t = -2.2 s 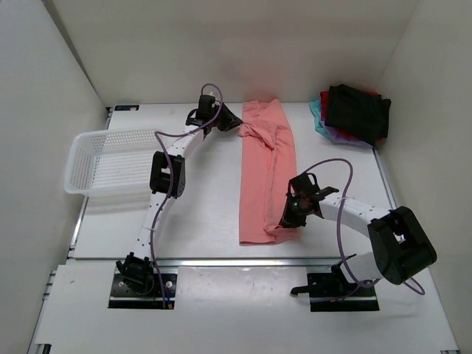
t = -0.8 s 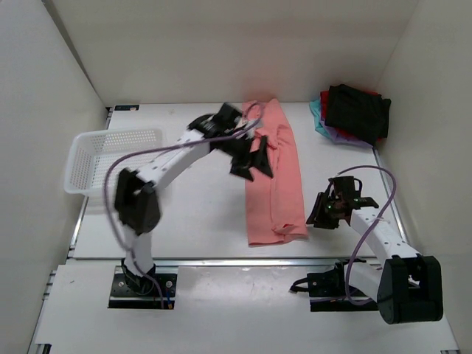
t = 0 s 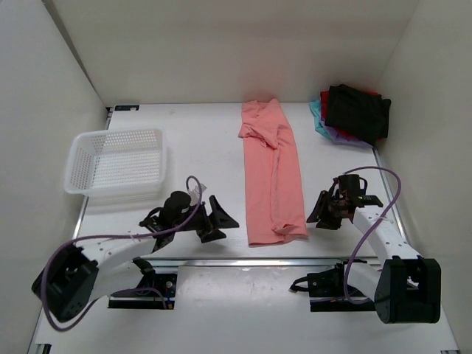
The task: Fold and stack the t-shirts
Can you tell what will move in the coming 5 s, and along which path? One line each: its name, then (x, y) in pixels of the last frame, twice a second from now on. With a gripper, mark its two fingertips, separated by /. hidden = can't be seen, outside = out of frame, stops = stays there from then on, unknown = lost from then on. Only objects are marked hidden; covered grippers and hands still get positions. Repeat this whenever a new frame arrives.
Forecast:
salmon pink t-shirt: (273, 174) (273, 174) (273, 174) (272, 176) (269, 187) (269, 173) (269, 165) (269, 165) (269, 165) (260, 174) (243, 195)
robot's left gripper: (226, 235)/(238, 225) (243, 242)/(260, 233) (258, 238)/(258, 238) (252, 240)/(252, 240) (242, 243)/(242, 243) (246, 183)/(246, 183) (237, 172)/(246, 156) (236, 208)/(251, 196) (247, 201)/(258, 192) (244, 211)/(244, 211) (228, 230)/(228, 230)
robot's right gripper: (308, 221)/(317, 225) (307, 224)/(316, 228) (303, 222)/(316, 230) (299, 239)/(301, 240) (294, 258)/(296, 259) (298, 189)/(300, 190) (297, 170)/(308, 177) (295, 206)/(309, 215) (294, 211)/(296, 212) (291, 215)/(293, 216) (286, 238)/(288, 238)

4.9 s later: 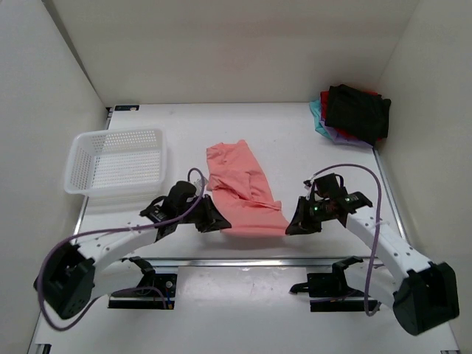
salmon pink t-shirt: (243, 192) (240, 194) (238, 180) (239, 175) (239, 175) (239, 175) (239, 175) (239, 170) (238, 161) (234, 160) (232, 163)
robot's left gripper: (230, 226)/(230, 226) (216, 226)/(216, 226) (204, 156)/(216, 140) (209, 153)/(221, 137) (207, 159)/(220, 145) (216, 161)/(219, 158) (214, 154)/(218, 150) (216, 152)/(216, 152) (207, 141)/(207, 141) (202, 148)/(202, 148) (188, 160)/(192, 155)
robot's right gripper: (288, 232)/(289, 233) (281, 222)/(283, 222) (269, 135)/(276, 137) (273, 159)/(282, 160) (279, 158)/(287, 161) (272, 153)/(279, 156) (267, 154)/(274, 158) (265, 148)/(266, 148) (259, 125)/(260, 125) (241, 132)/(242, 133) (229, 136)/(238, 136)

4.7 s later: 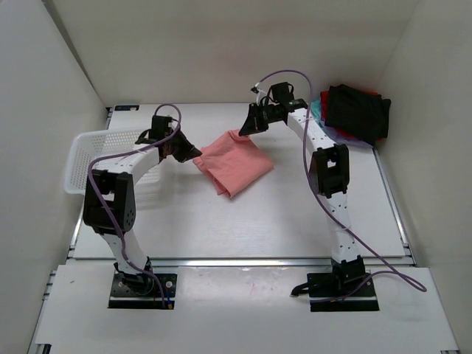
salmon pink t-shirt: (233, 162) (232, 164) (230, 165) (228, 167) (235, 171) (262, 184) (254, 186) (250, 188) stops
robot's left gripper: (200, 153)/(200, 153) (181, 163)/(195, 147) (200, 171)/(214, 156) (197, 177)/(212, 163) (194, 174)/(208, 160) (198, 175)/(211, 160) (219, 177)/(233, 163) (238, 204)/(249, 187) (232, 206)/(244, 189) (232, 194)/(243, 177) (228, 199)/(239, 182)
robot's right gripper: (238, 135)/(239, 135) (232, 135)/(242, 134) (249, 145)/(262, 146) (229, 161)/(239, 161) (239, 166)/(241, 165) (280, 187)/(285, 188) (261, 165)/(276, 167) (261, 195)/(262, 195) (263, 200)/(266, 202) (272, 186)/(291, 193) (258, 173)/(276, 177)

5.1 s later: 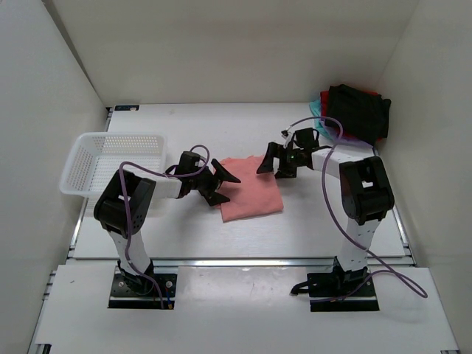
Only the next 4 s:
salmon pink t-shirt: (250, 188) (251, 183) (285, 143) (329, 112) (352, 92) (359, 94) stops
robot's left gripper: (228, 199)/(239, 182) (228, 199)/(238, 181) (224, 186)/(231, 171) (223, 198)/(233, 186) (220, 209)/(231, 197) (219, 214)/(231, 201) (219, 196)/(232, 186) (208, 167)/(219, 157) (197, 165)/(209, 153)
robot's right gripper: (257, 173)/(274, 177) (251, 187)/(254, 188) (286, 138)/(290, 137) (345, 101)/(350, 101) (358, 87)/(362, 86) (363, 85)/(386, 82) (361, 65)/(393, 61) (306, 157)/(336, 150) (310, 166)/(339, 164)

